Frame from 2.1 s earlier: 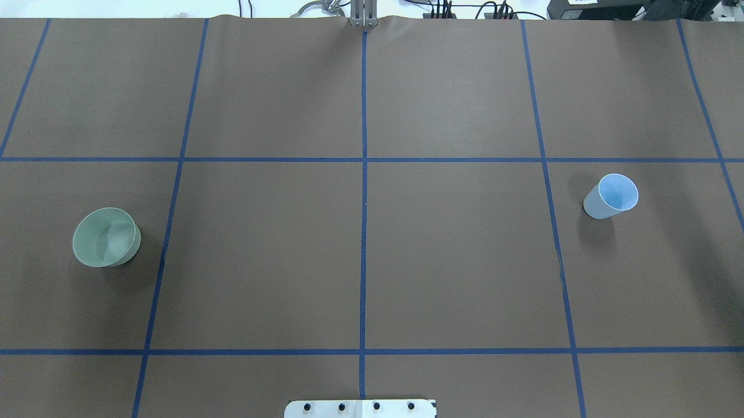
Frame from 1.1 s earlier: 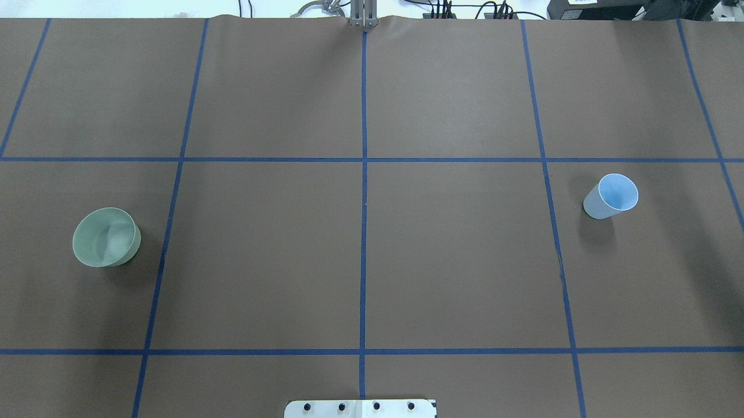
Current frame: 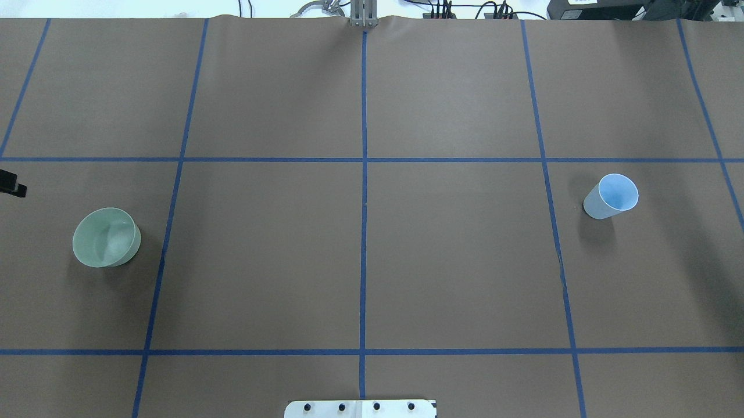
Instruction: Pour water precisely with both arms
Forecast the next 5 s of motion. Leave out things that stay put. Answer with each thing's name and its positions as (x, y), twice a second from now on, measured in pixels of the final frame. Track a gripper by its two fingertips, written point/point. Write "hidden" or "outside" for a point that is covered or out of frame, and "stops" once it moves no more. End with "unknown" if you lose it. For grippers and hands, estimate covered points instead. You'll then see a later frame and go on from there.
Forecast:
pale green bowl: (107, 238) (107, 238) (108, 238) (130, 231) (165, 224) (281, 212) (351, 211) (368, 221) stops
robot's left gripper: outside/(22, 192) (49, 226)/(91, 227) (68, 244)/(96, 246) (85, 256)/(86, 256) (137, 221)/(139, 221) (262, 215)/(264, 215) (330, 219)/(332, 219) (338, 228)/(340, 228) (335, 230)/(344, 228) (325, 216)/(357, 207) (306, 193)/(339, 183)
robot's right gripper: outside outside (743, 166)/outside (742, 165)/outside (742, 165)/outside (738, 164)/outside (737, 166)/outside (733, 170)/outside (731, 173)/outside (710, 174)/outside (690, 189)/(720, 171)

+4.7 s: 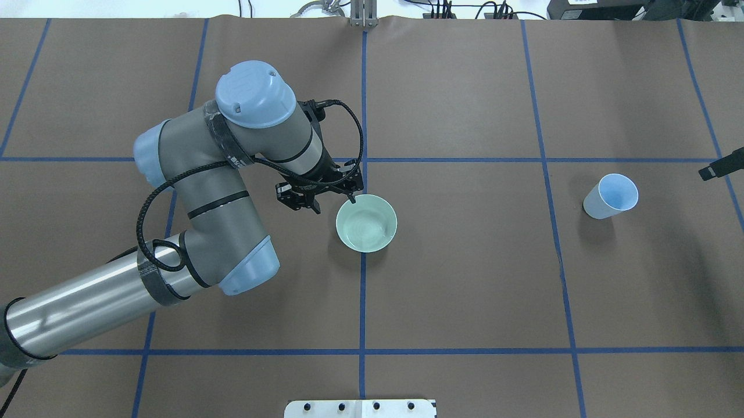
light blue cup: (610, 196) (610, 196) (610, 196) (610, 196) (610, 196) (610, 196) (610, 196) (609, 195) (592, 182) (506, 161) (455, 183)
robot's left gripper: (319, 208)/(351, 198) (288, 182)/(323, 171) (210, 175)/(254, 169) (200, 176)/(245, 170) (200, 176)/(244, 170) (201, 175)/(245, 169) (201, 174)/(246, 168) (201, 173)/(246, 168) (196, 172)/(241, 166) (163, 152)/(209, 151) (138, 135)/(185, 136)
robot's right gripper: (700, 177)/(734, 162) (682, 197)/(711, 180) (637, 219)/(666, 202) (610, 234)/(641, 214) (603, 232)/(635, 212) (597, 217)/(630, 199) (590, 210)/(623, 192) (593, 207)/(619, 192) (572, 189)/(596, 176) (493, 172)/(521, 158) (423, 214)/(451, 195)

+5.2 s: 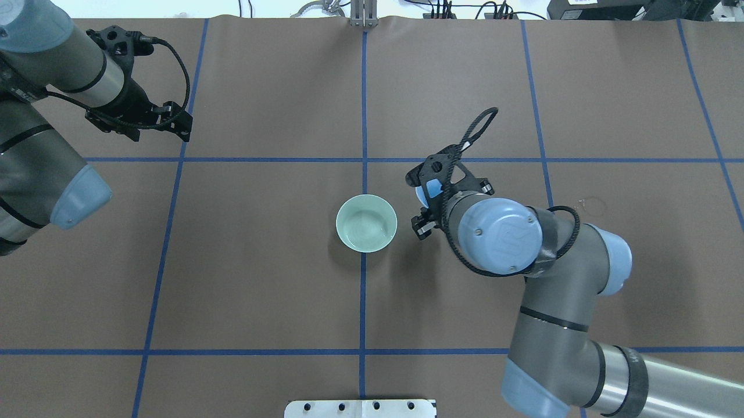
light blue cup: (434, 195) (401, 205) hidden hidden (400, 221) (401, 217) (397, 215) (395, 210) (415, 202) (438, 174) (493, 147)
robot's left gripper: (136, 134)/(182, 135) (136, 133)/(182, 134) (134, 134)/(181, 135) (132, 137)/(178, 137) (128, 148)/(174, 147) (126, 152)/(171, 150) (125, 153)/(170, 151) (125, 152)/(170, 151) (125, 149)/(170, 147) (124, 144)/(170, 142) (127, 138)/(173, 137)
robot's right gripper: (413, 225)/(440, 204) (398, 228)/(420, 201) (397, 232)/(413, 202) (397, 236)/(409, 205) (390, 239)/(399, 206) (394, 235)/(400, 201) (391, 232)/(396, 199) (387, 228)/(392, 194) (398, 216)/(415, 186) (434, 197)/(461, 174) (501, 165)/(532, 147)

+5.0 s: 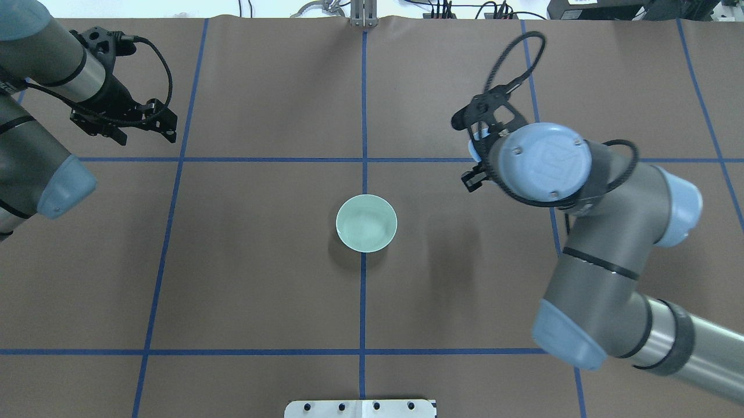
light blue cup: (487, 147) (551, 147) (595, 158) (636, 177) (651, 181) (652, 180) (653, 179) (646, 179) stops
robot's left gripper: (127, 139)/(173, 137) (128, 137)/(174, 136) (127, 135)/(173, 134) (128, 135)/(174, 133) (127, 135)/(174, 133) (128, 134)/(174, 132) (128, 134)/(174, 133) (128, 135)/(175, 133) (128, 134)/(175, 133) (129, 135)/(175, 133) (148, 137)/(194, 134)
robot's right gripper: (494, 167)/(525, 148) (548, 156)/(581, 146) (575, 165)/(608, 159) (620, 186)/(648, 179) (652, 187)/(680, 180) (645, 185)/(673, 178) (637, 186)/(665, 179) (628, 185)/(655, 179) (628, 186)/(665, 177) (646, 186)/(682, 176) (677, 148)/(714, 141)

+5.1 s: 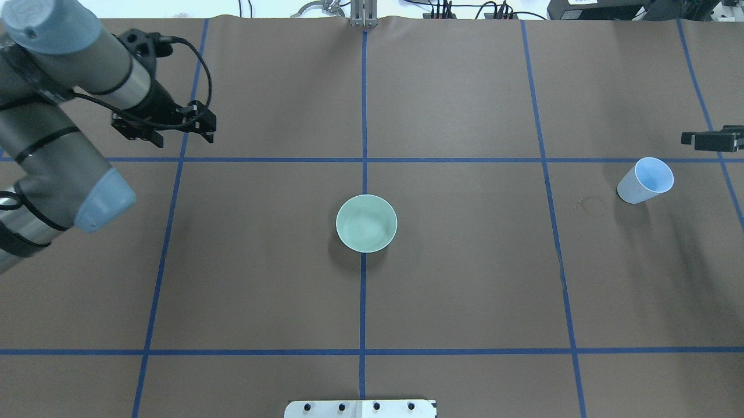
pale green bowl: (366, 223) (366, 223) (366, 223) (366, 223) (366, 223) (366, 223) (360, 220) (313, 192) (184, 193) (112, 199) (62, 209)
robot's left gripper: (164, 142)/(210, 138) (265, 185)/(310, 180) (301, 220)/(345, 217) (313, 226)/(346, 224) (321, 230)/(343, 228) (326, 232)/(346, 231) (338, 223)/(338, 223) (283, 194)/(284, 194) (158, 188)/(159, 188) (54, 195)/(55, 196) (28, 203)/(29, 204)
robot's right gripper: (680, 139)/(719, 132) (716, 111)/outside (732, 116)/outside stops

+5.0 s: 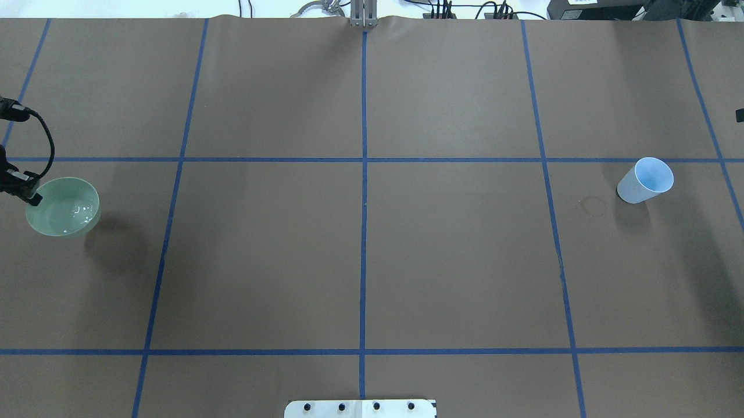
pale green bowl: (63, 208) (55, 214) (54, 217) stops
robot's left gripper: (28, 203)/(29, 203) (25, 207)/(25, 207) (13, 201)/(35, 206) outside/(2, 157) outside outside outside outside outside outside outside
robot's right gripper: (735, 117)/outside (735, 117)/outside (735, 117)/outside (724, 109)/outside (725, 100)/outside outside outside outside outside outside outside

